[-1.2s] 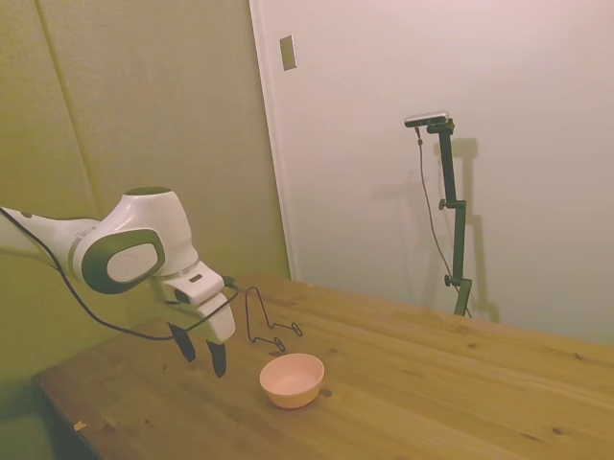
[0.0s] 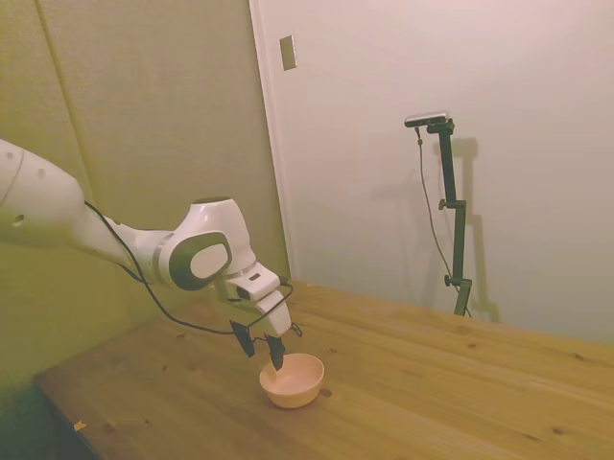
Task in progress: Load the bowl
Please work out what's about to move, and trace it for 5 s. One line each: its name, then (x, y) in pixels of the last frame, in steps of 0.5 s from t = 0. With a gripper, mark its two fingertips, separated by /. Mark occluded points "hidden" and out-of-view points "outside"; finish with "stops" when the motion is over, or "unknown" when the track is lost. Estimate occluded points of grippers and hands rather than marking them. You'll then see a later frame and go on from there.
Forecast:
pink bowl: (293, 380) (293, 380) (293, 380) (291, 380) (302, 360) (288, 303) (274, 288) (266, 290) (266, 298) (266, 305) (267, 310)
robot gripper: (250, 356)/(278, 370) (258, 363)/(281, 375) (265, 370)/(283, 380) (271, 372)/(277, 376) (282, 349)/(285, 351) (266, 294)/(268, 296) (251, 278)/(253, 280) (244, 277)/(247, 278) (247, 282)/(250, 284) (248, 288)/(252, 290) (249, 293)/(253, 295)

